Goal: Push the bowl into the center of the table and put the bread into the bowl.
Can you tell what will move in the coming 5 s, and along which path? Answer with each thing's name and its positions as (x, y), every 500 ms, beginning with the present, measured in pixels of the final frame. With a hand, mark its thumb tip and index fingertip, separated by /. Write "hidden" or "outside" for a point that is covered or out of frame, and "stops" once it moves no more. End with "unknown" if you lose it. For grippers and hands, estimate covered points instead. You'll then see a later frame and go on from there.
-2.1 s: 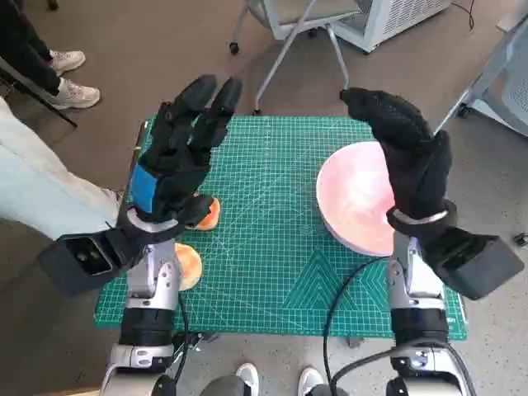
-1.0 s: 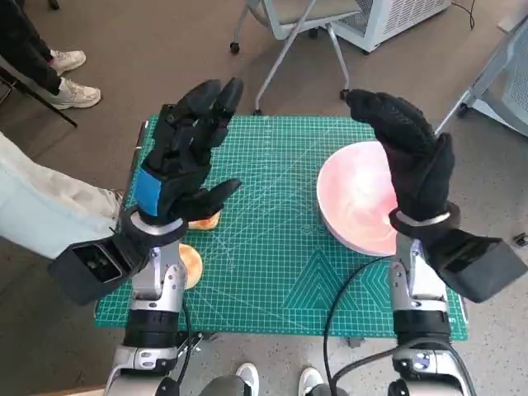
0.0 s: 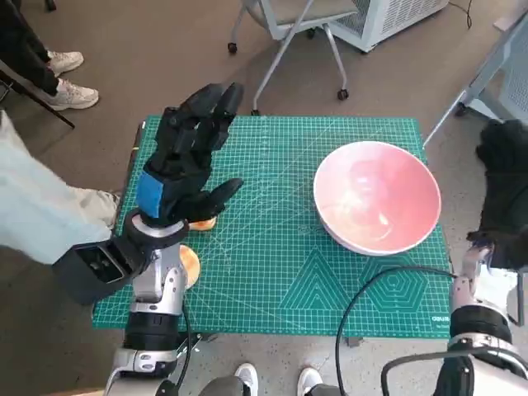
pink bowl: (379, 199) (379, 199) (379, 199) (341, 199) (325, 200) (304, 200) (298, 199) stops
hand on the left: (242, 181)/(238, 85) (241, 181)/(239, 86) (239, 181)/(238, 87) (232, 182)/(232, 86) (224, 183)/(221, 88) (224, 185)/(219, 91) (228, 186)/(223, 92) (233, 185)/(228, 93) (241, 181)/(240, 90) (247, 179)/(251, 86) (251, 177)/(257, 81)
hand on the right: (526, 142)/(505, 123) (511, 157)/(475, 143) (483, 163)/(448, 153) (446, 148)/(408, 142) (431, 141)/(392, 135) (415, 130)/(375, 124) (412, 122)/(372, 116) (435, 100)/(389, 87) (438, 112)/(380, 83) (420, 134)/(340, 97) (411, 136)/(329, 106)

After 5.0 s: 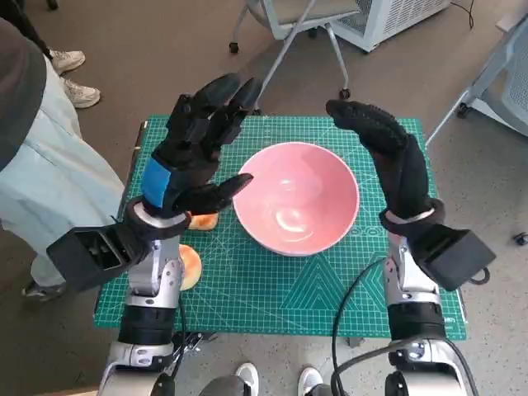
long striped bread: (188, 209) (188, 209) (188, 209) (188, 209) (188, 209) (188, 209) (188, 209) (188, 208) (187, 205) (187, 203) (190, 193)
hand on the left: (251, 177)/(257, 81) (216, 178)/(226, 89) (181, 180)/(194, 97) (169, 197)/(188, 122) (172, 215)/(197, 146) (176, 222)/(202, 157) (180, 224)/(206, 166) (184, 225)/(208, 172) (185, 223)/(207, 176) (186, 221)/(206, 180) (188, 210)/(209, 172)
hand on the right: (411, 136)/(329, 106) (415, 134)/(332, 103) (419, 132)/(335, 100) (419, 132)/(335, 100) (418, 131)/(334, 101) (419, 132)/(335, 101) (423, 134)/(338, 102) stops

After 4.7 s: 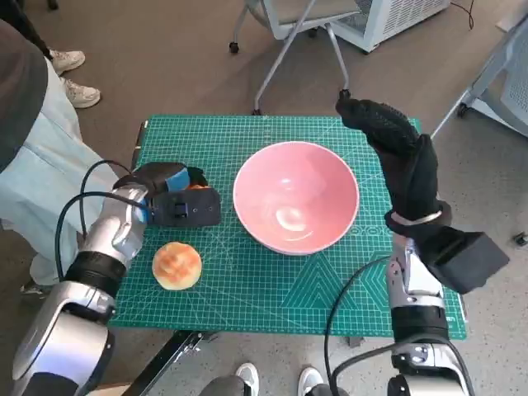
long striped bread: (186, 202) (192, 186) (217, 159) (246, 149) (280, 168) (294, 192) (281, 214) (288, 202) (296, 195) stops
hand on the left: (186, 220)/(205, 181) (190, 204)/(211, 166) (210, 176)/(241, 134) (235, 167)/(272, 125) (266, 184)/(305, 148) (281, 202)/(324, 161) (269, 212)/(321, 153) (226, 214)/(281, 145) (172, 242)/(230, 166) (144, 284)/(205, 209) (156, 296)/(211, 226)
hand on the right: (425, 136)/(339, 104) (426, 134)/(340, 103) (427, 136)/(340, 104) (430, 137)/(342, 105) (435, 138)/(346, 106) (439, 139)/(349, 106) (441, 140)/(351, 106) (441, 141)/(350, 107) (438, 143)/(347, 109) (434, 143)/(344, 110) (433, 142)/(342, 111)

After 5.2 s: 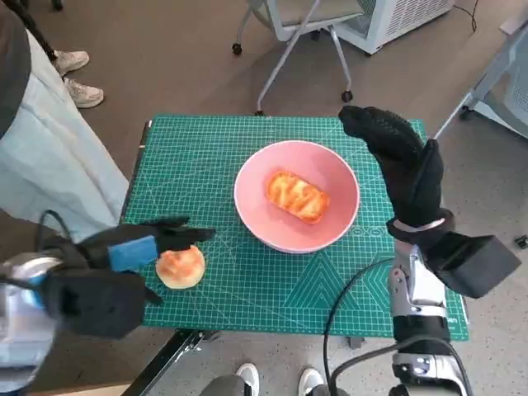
round bread bun: (177, 266) (177, 266) (177, 259) (176, 248) (180, 230) (195, 193) (254, 161) (267, 177) (273, 201) (278, 223) (281, 222)
hand on the left: (161, 302)/(214, 233) (170, 297)/(221, 238) (175, 285)/(218, 239) (177, 269)/(211, 237) (183, 248)/(210, 227) (197, 213)/(226, 191) (250, 181)/(286, 166) (262, 186)/(305, 157) (266, 196)/(318, 152) (270, 205)/(327, 143) (261, 182)/(289, 98)
hand on the right: (432, 141)/(342, 111) (440, 140)/(348, 110) (444, 139)/(351, 109) (446, 139)/(352, 108) (447, 139)/(353, 108) (447, 141)/(355, 110) (453, 143)/(360, 109) (458, 144)/(364, 108) (463, 146)/(369, 108) (468, 147)/(373, 107) (468, 138)/(369, 98)

